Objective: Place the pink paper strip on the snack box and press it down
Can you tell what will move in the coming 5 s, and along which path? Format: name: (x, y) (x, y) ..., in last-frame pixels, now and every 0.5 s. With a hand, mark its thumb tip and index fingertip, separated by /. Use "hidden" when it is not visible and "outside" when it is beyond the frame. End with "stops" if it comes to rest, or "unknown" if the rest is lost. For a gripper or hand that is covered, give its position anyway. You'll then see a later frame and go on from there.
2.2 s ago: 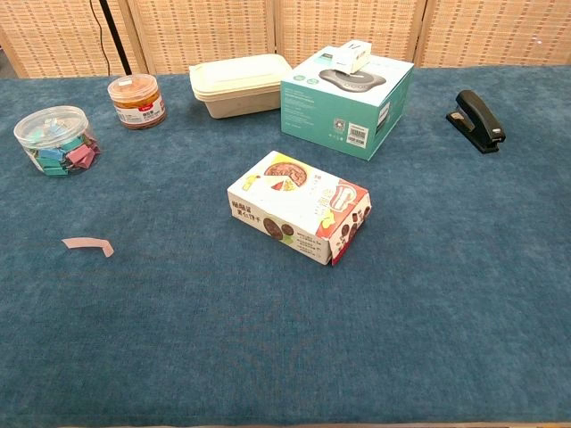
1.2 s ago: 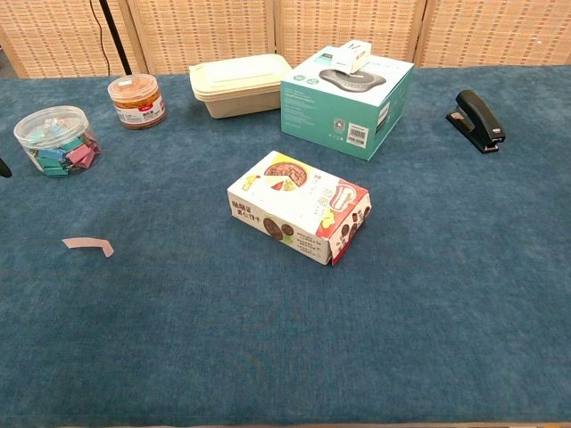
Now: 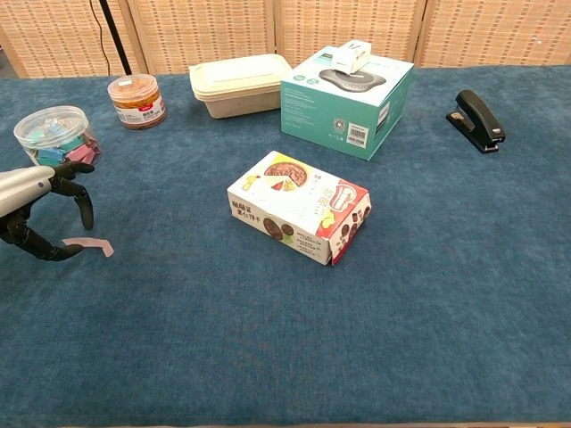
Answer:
pink paper strip: (90, 244) (90, 244) (91, 243) (94, 228) (112, 172) (168, 135) (228, 151) (256, 170) (267, 170) stops
left robot hand: (82, 247)/(88, 228) (84, 247)/(86, 235) (87, 243)/(86, 235) (87, 226)/(86, 221) (104, 168)/(106, 162) (160, 128)/(163, 123) (219, 144)/(224, 138) (246, 160)/(251, 155) (260, 161)/(267, 156) (275, 158)/(294, 144) (233, 134)/(281, 69)

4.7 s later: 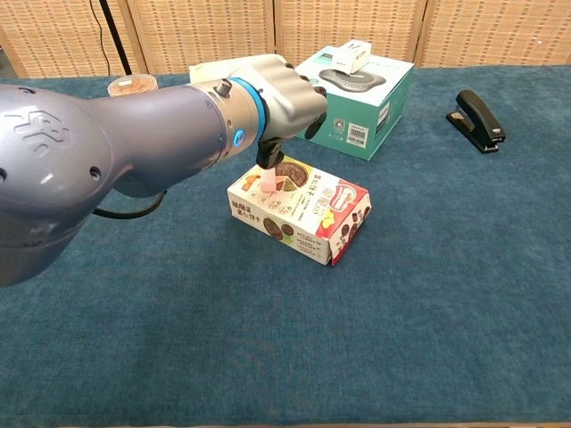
left robot hand: (281, 157)/(308, 137) (201, 119)/(262, 23) outside outside outside outside outside outside outside outside outside
right robot hand: outside outside outside (522, 261)/(407, 128) (389, 173)/(311, 130) (318, 152)/(261, 144) (288, 162)/(243, 163) (288, 176)/(249, 177) (298, 178)/(263, 183) (304, 179)/(269, 184) (310, 186)/(274, 190)

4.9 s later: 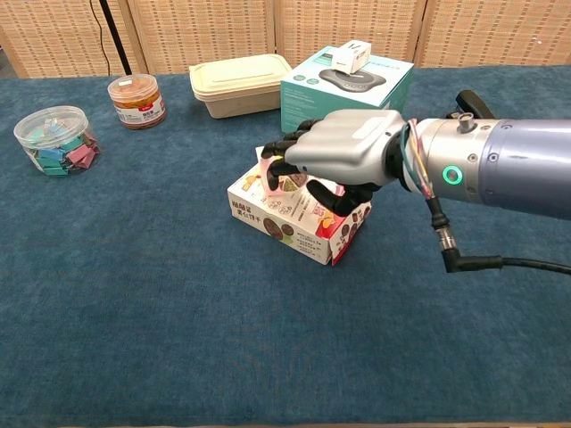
right robot hand: (310, 185)/(273, 189) (313, 190)/(278, 195) (322, 190)/(288, 195) (323, 190)/(289, 195) (311, 186)/(279, 191) (304, 186)/(275, 192) (310, 189)/(281, 194) (313, 183)/(286, 186) (302, 177)/(273, 180) (291, 175)/(260, 179) (292, 186)/(269, 190)

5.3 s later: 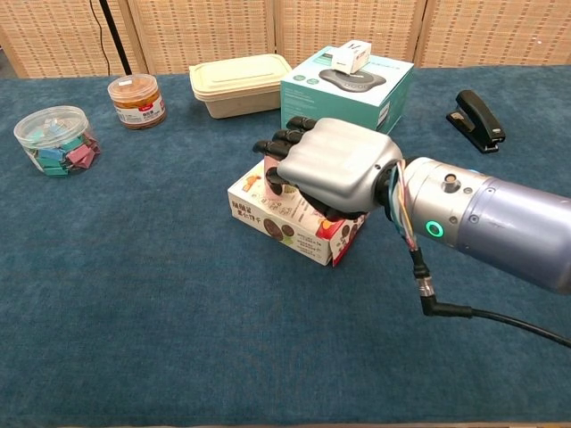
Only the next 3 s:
right robot hand: (299, 189)/(278, 193) (294, 192)/(275, 197) (294, 193)/(276, 199) (293, 196)/(276, 203) (292, 192)/(275, 198) (288, 196)/(271, 201) (295, 192)/(277, 197)

